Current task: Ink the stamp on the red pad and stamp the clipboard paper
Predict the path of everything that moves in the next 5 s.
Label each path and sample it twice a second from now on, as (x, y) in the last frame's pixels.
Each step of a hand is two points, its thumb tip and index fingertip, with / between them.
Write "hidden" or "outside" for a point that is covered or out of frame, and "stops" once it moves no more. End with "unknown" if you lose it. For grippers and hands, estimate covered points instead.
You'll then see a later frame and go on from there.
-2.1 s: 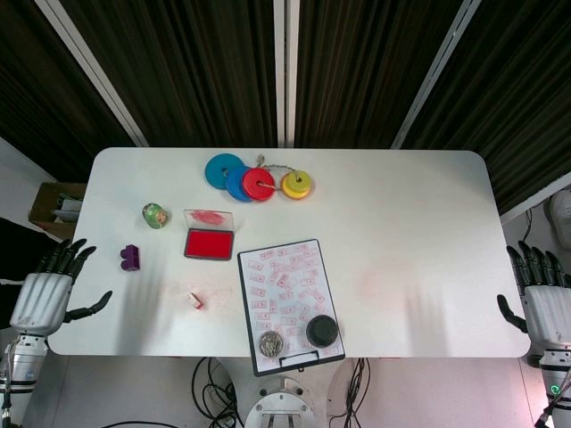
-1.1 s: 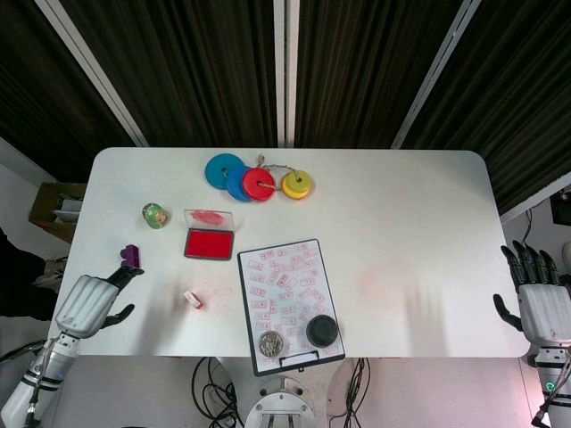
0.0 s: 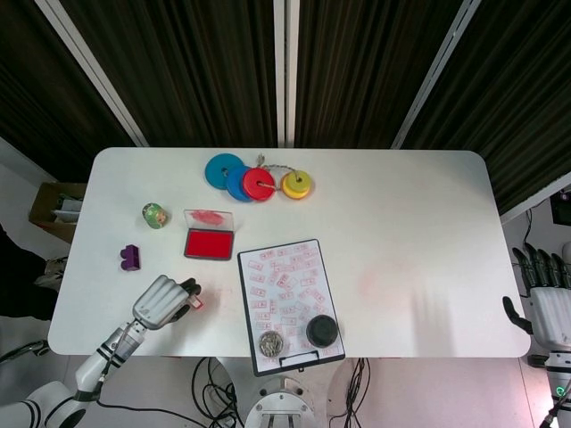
small white and red stamp: (194, 300) (194, 300) (193, 300) (192, 295) (199, 274) (204, 242) (203, 240) (204, 240) (214, 247) (239, 269) (259, 284)
left robot hand: (188, 307)/(199, 291) (191, 306)/(200, 294) (193, 306)/(199, 295) (194, 300)/(199, 289) (202, 278)/(203, 267) (208, 246)/(207, 234) (207, 244)/(206, 232) (208, 245)/(207, 232) (217, 251)/(217, 240) (241, 274)/(243, 262) (261, 288)/(264, 277)

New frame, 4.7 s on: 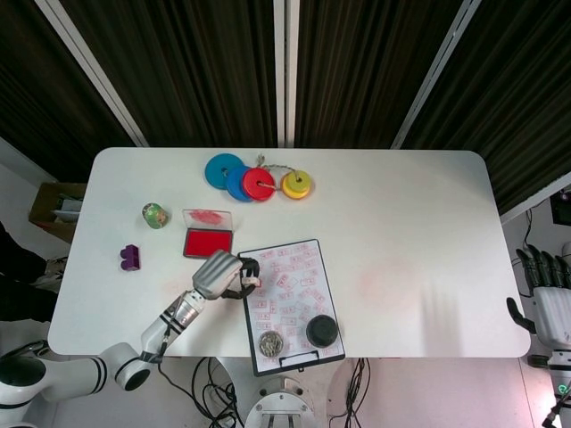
small white and red stamp: (252, 282) (264, 285) (271, 287) (273, 289) (272, 290) (273, 291) (273, 283) (230, 273) (207, 280) (192, 285) (190, 287)
left robot hand: (253, 286)/(256, 275) (266, 289)/(269, 278) (273, 292)/(277, 282) (275, 294)/(278, 283) (275, 295)/(278, 284) (276, 296)/(278, 285) (275, 288)/(278, 277) (233, 278)/(235, 267) (210, 285)/(211, 273) (195, 290)/(195, 279) (192, 292)/(193, 281)

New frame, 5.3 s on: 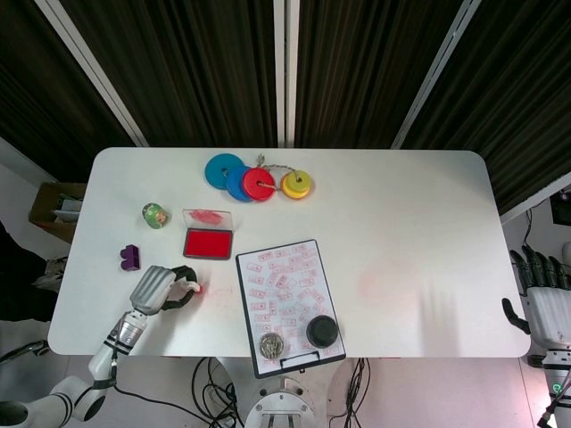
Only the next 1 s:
left robot hand: (192, 291)/(194, 280) (191, 290)/(198, 276) (176, 284)/(180, 262)

